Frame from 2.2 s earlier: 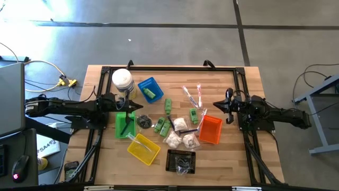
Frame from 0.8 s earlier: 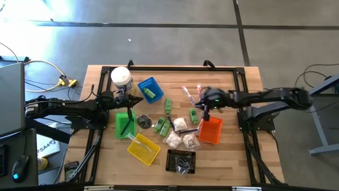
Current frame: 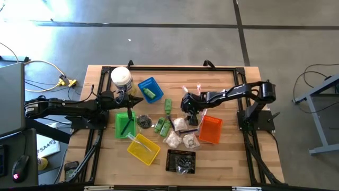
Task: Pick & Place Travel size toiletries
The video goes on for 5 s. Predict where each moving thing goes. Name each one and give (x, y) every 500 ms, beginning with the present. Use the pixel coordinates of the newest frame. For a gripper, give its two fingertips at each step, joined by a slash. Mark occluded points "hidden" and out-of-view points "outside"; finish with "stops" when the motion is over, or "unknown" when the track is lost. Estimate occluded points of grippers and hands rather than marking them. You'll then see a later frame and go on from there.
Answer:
bag of white cotton balls: (181, 124) (181, 124) (180, 117) (181, 111) (200, 114) (211, 121) (211, 126) stops
robot's right gripper: (184, 120)/(184, 113) (184, 122)/(184, 115) (184, 116)/(184, 116) (183, 111)/(183, 111) (203, 113)/(203, 113) (219, 122)/(219, 122) (215, 126)/(215, 126) (214, 127)/(214, 127) (216, 132)/(217, 127) (215, 128)/(216, 124) (214, 118)/(214, 117)

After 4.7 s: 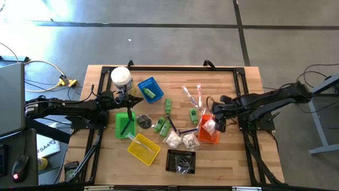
robot's left gripper: (144, 99)/(144, 99) (144, 99)/(144, 99) (144, 99)/(144, 99) (144, 99)/(144, 99) (144, 99)/(144, 99) (144, 98)/(144, 98) (144, 97)/(144, 97) (144, 97)/(144, 97) (144, 96)/(144, 96) (145, 96)/(145, 96) (157, 90)/(157, 90)
robot's right gripper: (213, 119)/(214, 115) (208, 117)/(208, 117) (192, 117)/(192, 117) (193, 113)/(193, 113) (204, 109)/(204, 109) (211, 109)/(211, 109) (211, 111)/(211, 111) (214, 109)/(214, 109) stops

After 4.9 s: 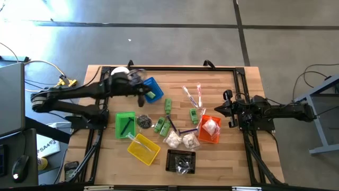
small green bottle: (168, 106) (168, 106) (168, 106) (168, 106) hidden hidden hidden hidden hidden (136, 91) (131, 95)
robot's left gripper: (154, 89)/(154, 89) (168, 91)/(168, 91) (172, 93)/(171, 94) (177, 104)/(168, 107) (171, 103)/(162, 105) (172, 104)/(163, 106) (171, 105)/(167, 106) (173, 103)/(169, 105) (157, 102)/(154, 106) (139, 90)/(139, 95) (132, 94)/(132, 98)

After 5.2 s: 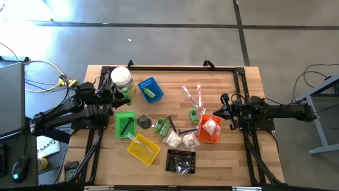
small green bottle: (127, 98) (133, 85) (155, 85) hidden hidden hidden hidden hidden (154, 92) stops
robot's left gripper: (131, 96)/(130, 100) (133, 83)/(134, 87) (155, 80)/(155, 85) (154, 84)/(152, 88) (153, 87)/(151, 91) (153, 89)/(151, 92) (151, 85)/(147, 93) (149, 77)/(149, 85) (134, 79)/(134, 80) (133, 89)/(133, 89) (136, 93)/(136, 93)

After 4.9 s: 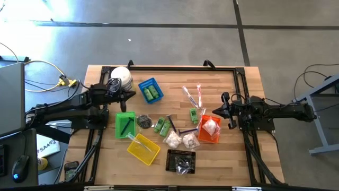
robot's right gripper: (213, 112)/(213, 112) (213, 111)/(213, 111) (213, 111)/(213, 111) (213, 111)/(213, 111) (213, 111)/(213, 111) (209, 106)/(209, 106) (200, 110)/(200, 110) (190, 117)/(190, 116) (185, 132)/(184, 130) (188, 134)/(187, 126) (189, 132)/(188, 126)

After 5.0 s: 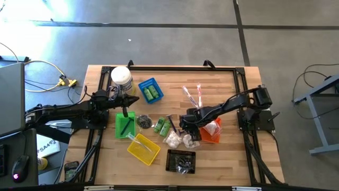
dark blue disposable razor: (188, 132) (188, 132) (185, 127) (171, 122) (152, 119) (134, 117) (128, 119) (127, 120) (127, 122) (124, 124) (122, 126)
robot's left gripper: (140, 98)/(140, 98) (140, 98)/(140, 98) (140, 98)/(140, 98) (139, 98)/(139, 98) (136, 101)/(136, 101) (131, 105)/(131, 105) stops
robot's right gripper: (189, 132)/(188, 126) (188, 132)/(187, 129) (184, 127)/(184, 126) (169, 121)/(169, 120) (153, 117)/(153, 116) (134, 117)/(134, 116) (128, 122)/(127, 121) (126, 120)/(127, 120) (127, 123)/(127, 122) (127, 125)/(127, 121) (131, 123)/(131, 122)

